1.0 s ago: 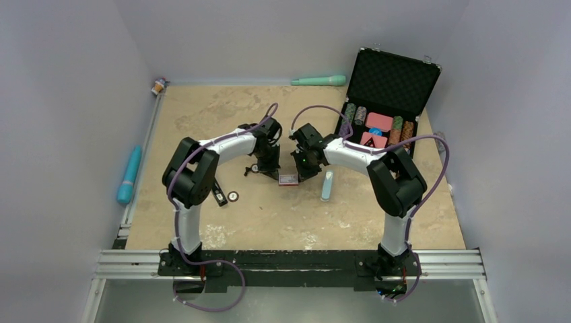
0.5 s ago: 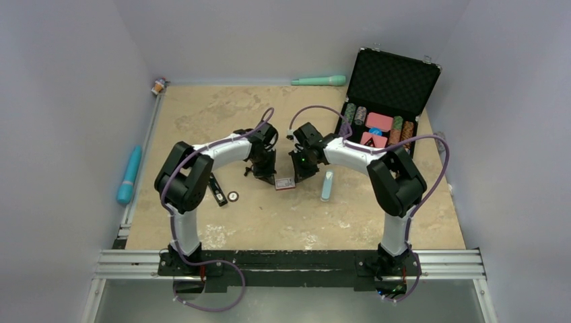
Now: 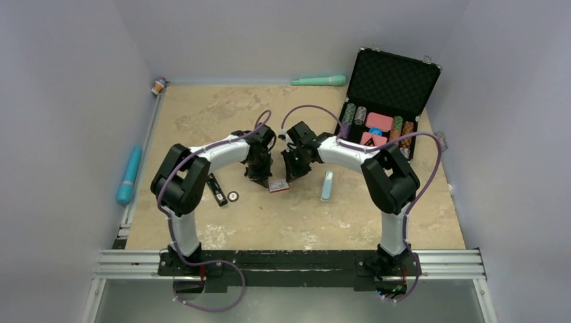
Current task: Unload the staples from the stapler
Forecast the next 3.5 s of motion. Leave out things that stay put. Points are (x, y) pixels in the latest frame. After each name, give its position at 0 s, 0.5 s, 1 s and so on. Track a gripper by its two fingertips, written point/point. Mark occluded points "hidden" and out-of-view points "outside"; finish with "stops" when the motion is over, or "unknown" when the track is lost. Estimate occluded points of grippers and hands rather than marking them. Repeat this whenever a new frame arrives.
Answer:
robot's left gripper: (266, 186)/(267, 186) (253, 187)/(258, 187) (226, 176)/(252, 177) (202, 194)/(229, 192) (199, 189)/(226, 189) stops
robot's right gripper: (288, 181)/(288, 181) (286, 177)/(286, 177) (279, 154)/(302, 147) (294, 136)/(317, 130) (334, 144)/(351, 142) (339, 166)/(351, 168) (340, 170)/(351, 173) (347, 173)/(356, 177)

